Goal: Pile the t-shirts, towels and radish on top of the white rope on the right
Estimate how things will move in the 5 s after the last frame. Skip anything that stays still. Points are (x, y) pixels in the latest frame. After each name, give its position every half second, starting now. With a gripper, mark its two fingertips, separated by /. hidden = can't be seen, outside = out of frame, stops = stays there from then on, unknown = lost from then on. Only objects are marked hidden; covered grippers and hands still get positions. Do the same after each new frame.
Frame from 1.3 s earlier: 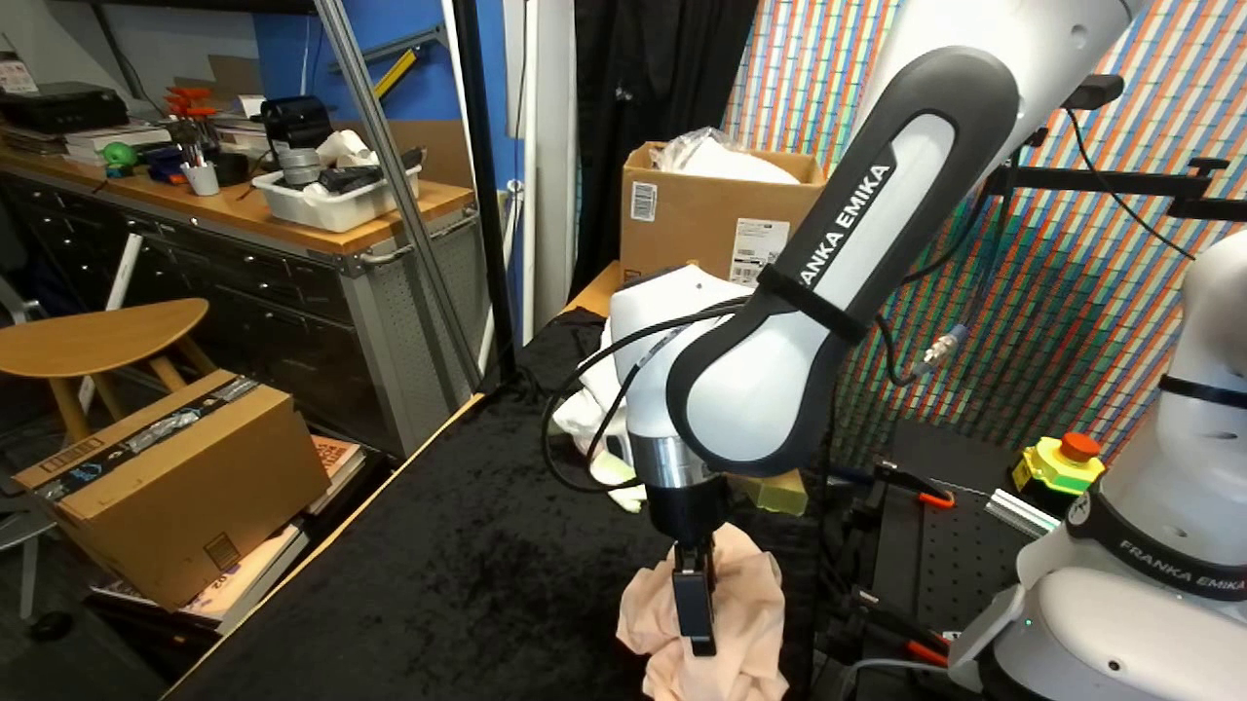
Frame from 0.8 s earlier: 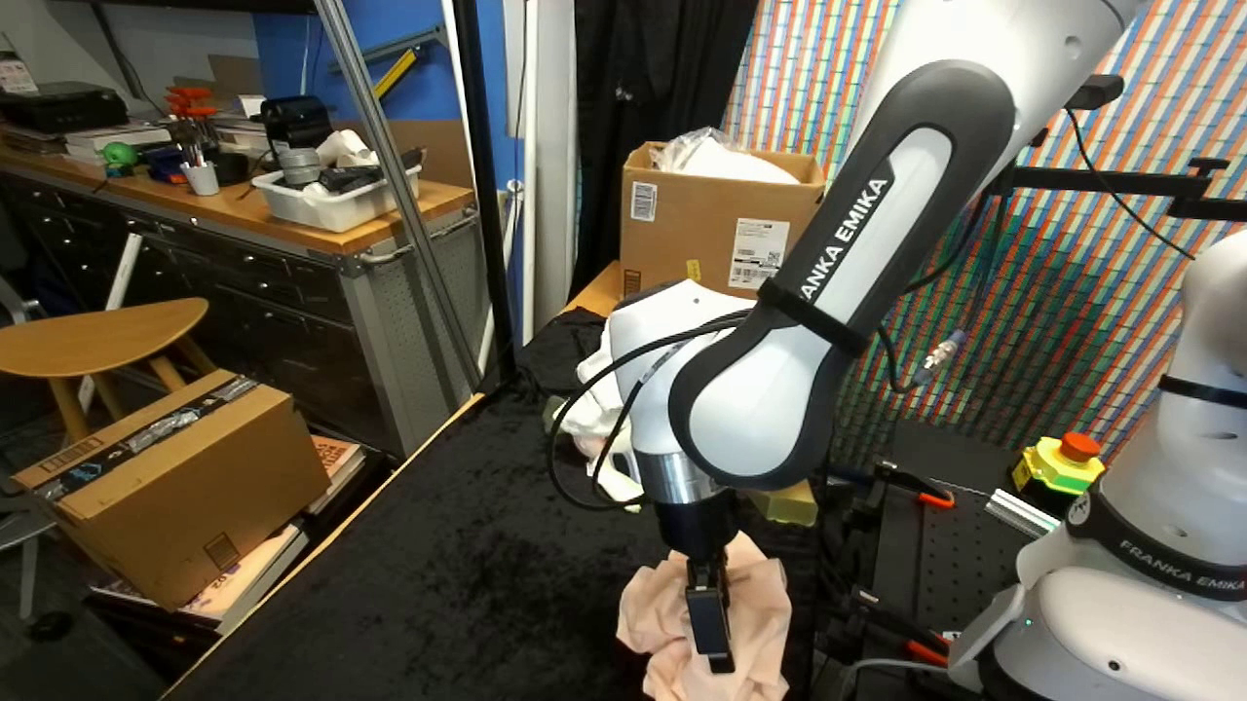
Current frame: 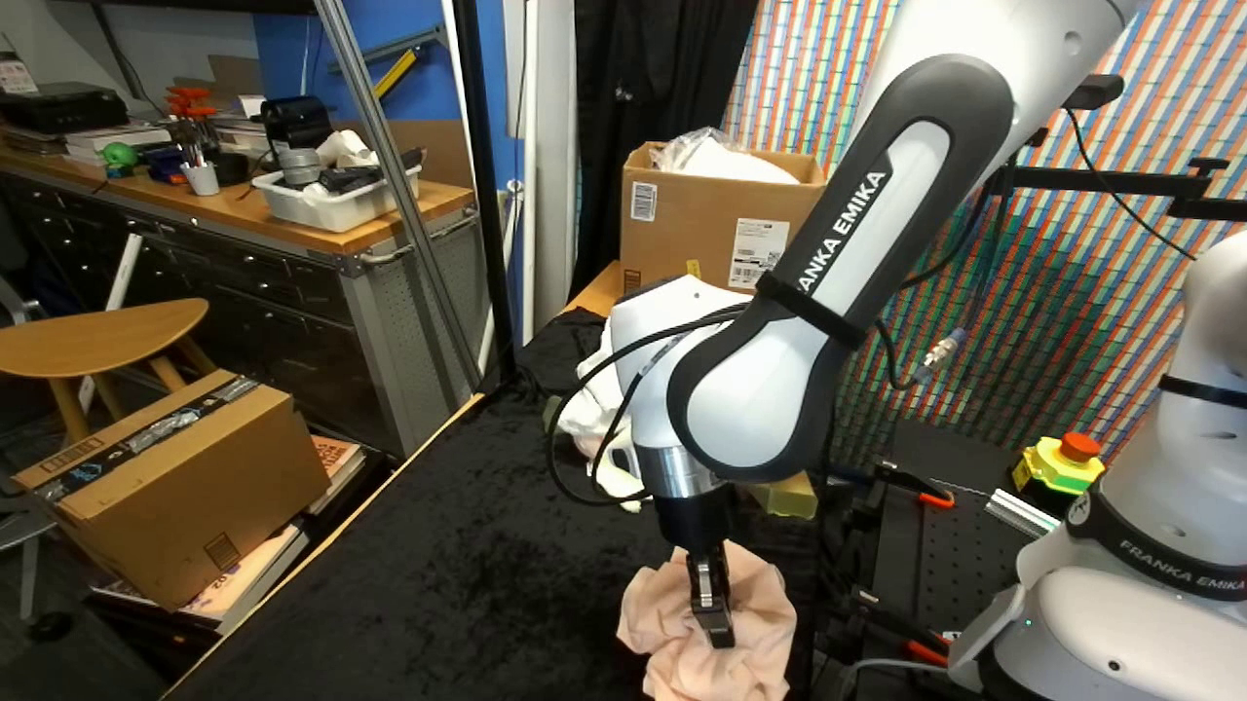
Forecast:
peach cloth: (707, 629) (693, 594) (658, 480) (641, 379) (641, 377) (641, 398) stops
gripper: (723, 630)/(724, 642) (699, 559)/(698, 564) (669, 420)/(668, 422) (657, 304)/(655, 304) (652, 293)/(648, 293) (665, 359)/(662, 360) (645, 356)/(635, 362) (653, 335)/(619, 354) (696, 286)/(663, 312) (774, 248)/(767, 275) (821, 232)/(833, 257)

